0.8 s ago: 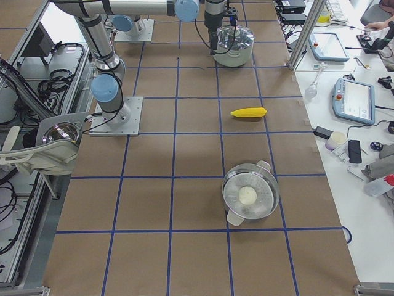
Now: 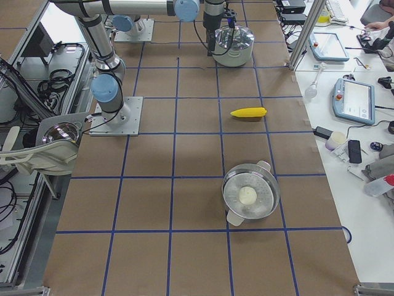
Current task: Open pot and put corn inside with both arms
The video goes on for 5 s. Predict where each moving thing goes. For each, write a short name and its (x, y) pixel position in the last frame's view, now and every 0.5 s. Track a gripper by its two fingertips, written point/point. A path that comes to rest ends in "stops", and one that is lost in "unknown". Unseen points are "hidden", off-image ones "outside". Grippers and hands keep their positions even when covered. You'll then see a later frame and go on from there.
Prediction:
right gripper: (210, 56)/(210, 52) (209, 55)/(209, 50) (209, 54)/(209, 49) (216, 63)/(216, 58) (223, 73)/(223, 68) (231, 84)/(230, 79) (239, 99)/(238, 94) (246, 114)/(246, 108) (247, 117)/(247, 111) (249, 117)/(249, 111) (252, 116)/(251, 111)
left gripper: outside outside outside outside outside outside outside (230, 18)/(230, 15) (235, 31)/(235, 27) (236, 35)/(236, 31) (236, 34)/(236, 31)

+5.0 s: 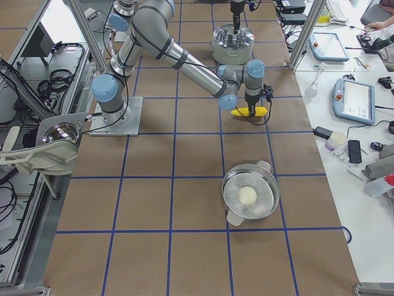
yellow corn cob: (249, 112) (248, 94) (244, 61) (240, 48) (236, 41) (234, 37) (234, 41) (233, 45) stops
glass pot lid: (234, 36) (236, 32) hidden hidden hidden hidden hidden (216, 22) stops
right gripper: (252, 116)/(251, 111) (250, 99)/(250, 94) (246, 66)/(245, 61) (242, 53)/(241, 48) (238, 46)/(238, 41) (236, 41)/(236, 37) (236, 42)/(236, 37) (237, 42)/(237, 38) (233, 47)/(233, 43) (228, 53)/(228, 49) (223, 60)/(223, 55)

